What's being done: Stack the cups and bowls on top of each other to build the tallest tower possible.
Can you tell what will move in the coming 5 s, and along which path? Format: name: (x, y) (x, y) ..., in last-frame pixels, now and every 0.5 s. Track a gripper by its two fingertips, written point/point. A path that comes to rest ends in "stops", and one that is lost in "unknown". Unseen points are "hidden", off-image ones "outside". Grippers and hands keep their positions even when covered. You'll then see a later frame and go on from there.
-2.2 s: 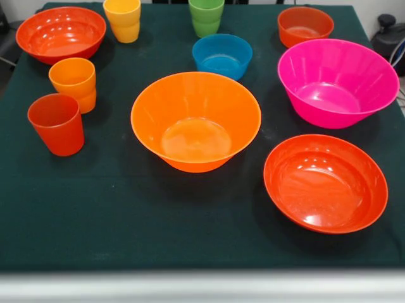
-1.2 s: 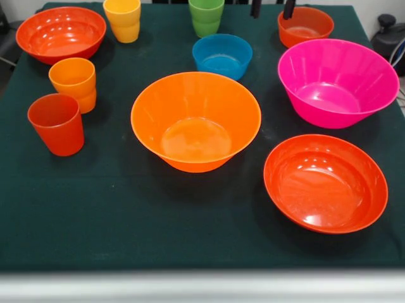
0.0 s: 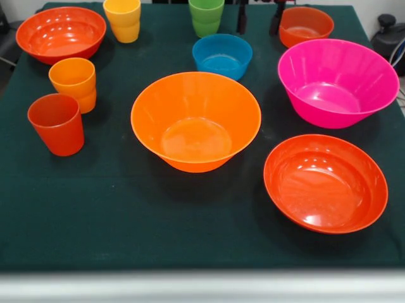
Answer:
gripper: (272, 36)/(248, 35) (248, 41)/(224, 39) (238, 41)/(214, 40) (244, 29)/(220, 27) (235, 19)/(210, 18) (216, 26)/(190, 24) (203, 38)/(176, 37) (190, 46)/(164, 45) (174, 49)/(147, 48) (164, 67)/(136, 67) (163, 72)/(136, 73)

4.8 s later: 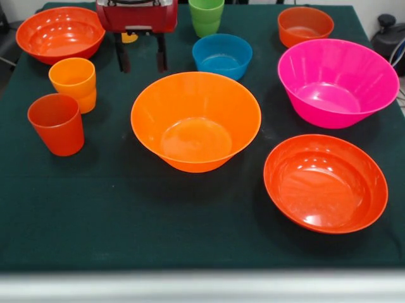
orange cup: (74, 85) (74, 85) (74, 85) (74, 85) (74, 85) (74, 85) (74, 85) (78, 73) (80, 77) (90, 68) (125, 56)
gripper: (163, 73)/(136, 74) (160, 65)/(133, 66) (137, 62)/(111, 62) (118, 67)/(92, 67) (109, 71)/(84, 71) (101, 72)/(77, 71) (109, 74)/(86, 74) (107, 72)/(106, 72) (107, 74)/(107, 74) (113, 62)/(113, 62) (150, 49)/(150, 49)

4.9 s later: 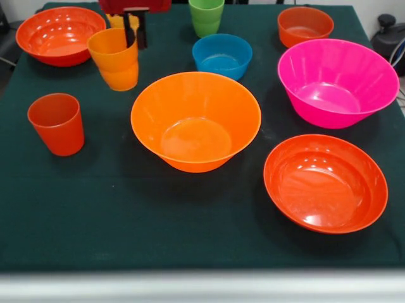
orange cup: (115, 58) (166, 46) (184, 46) (189, 53) (189, 69) (196, 78) (197, 81) (190, 86) (189, 98) (189, 100) (185, 102)
large orange bowl: (196, 121) (196, 121) (196, 121) (196, 120) (194, 116) (185, 117) stops
gripper: (139, 51)/(139, 51) (195, 38)/(195, 38) (221, 35)/(221, 35) (214, 41)/(214, 41) (213, 59)/(213, 59) (222, 69)/(222, 69) (223, 72)/(223, 72) (218, 78)/(218, 78) (216, 88)/(216, 88) (216, 92)/(216, 92) (212, 94)/(212, 94)

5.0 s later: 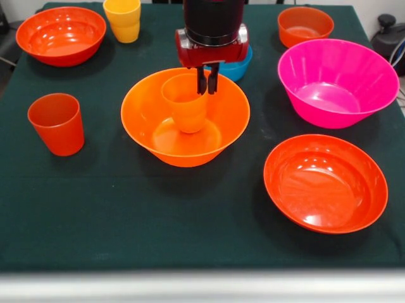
orange cup: (185, 102) (183, 105) (182, 107) (186, 113) (193, 116) stops
gripper: (212, 95)/(212, 95) (210, 97)/(210, 97) (208, 100)/(208, 100) (218, 99)/(199, 101) (221, 99)/(196, 102) (221, 98)/(196, 100) (218, 81)/(191, 83) (224, 69)/(197, 71) (233, 47)/(208, 49) (234, 22)/(210, 24) (228, 21)/(205, 22)

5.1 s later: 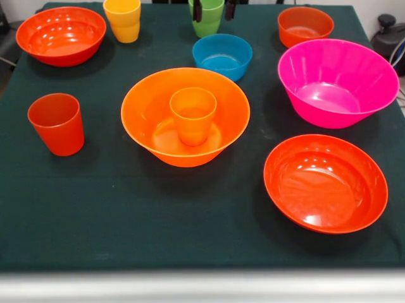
gripper: (228, 20)/(205, 22) (241, 18)/(218, 20) (249, 20)/(226, 20) (261, 14)/(239, 14) outside outside outside outside (288, 1)/(269, 0) (283, 4)/(264, 4) (282, 8)/(264, 7)

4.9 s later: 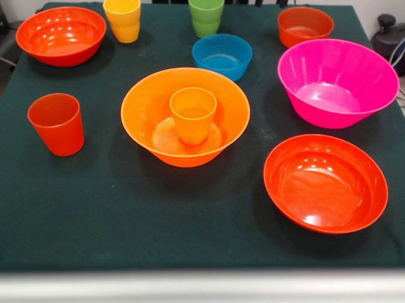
small red bowl: (305, 28) (305, 28) (303, 26) (302, 22) (308, 24) stops
gripper: (281, 8)/(264, 7) (287, 8)/(269, 7) (285, 9)/(267, 8) (278, 11)/(261, 9) (282, 12)/(265, 10) (287, 13)/(269, 11) (291, 14)/(273, 12) (293, 16)/(274, 14) (297, 18)/(279, 16) (298, 23)/(280, 21) (295, 27)/(278, 25)

